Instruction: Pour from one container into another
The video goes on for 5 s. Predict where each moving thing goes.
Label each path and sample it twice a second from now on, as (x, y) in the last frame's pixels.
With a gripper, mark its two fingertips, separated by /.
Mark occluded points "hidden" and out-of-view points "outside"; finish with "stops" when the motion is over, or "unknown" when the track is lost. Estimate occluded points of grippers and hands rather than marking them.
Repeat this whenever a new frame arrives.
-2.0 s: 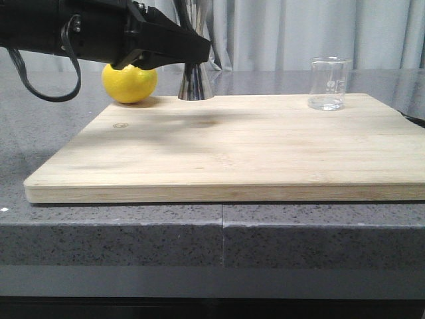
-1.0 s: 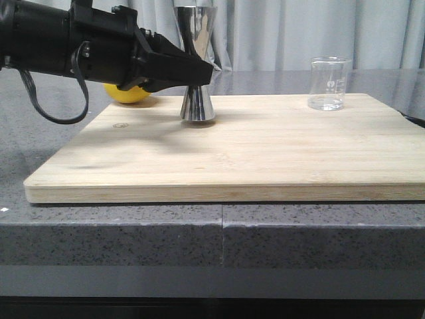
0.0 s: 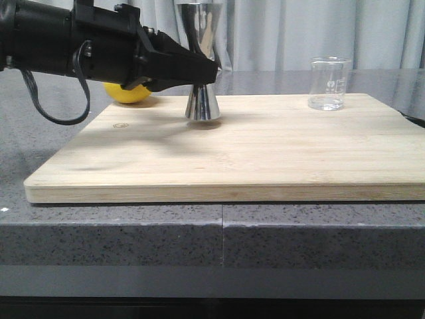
steel jigger with gold band: (201, 62) (209, 69) (211, 71) (212, 73) stops
robot's left gripper: (210, 71)/(216, 72) (216, 84)/(221, 86) (221, 85)/(226, 86) (219, 90)/(228, 93) (216, 90)/(231, 94) (211, 71)/(225, 79) (187, 71)/(201, 78) (132, 23)/(141, 21) outside outside outside

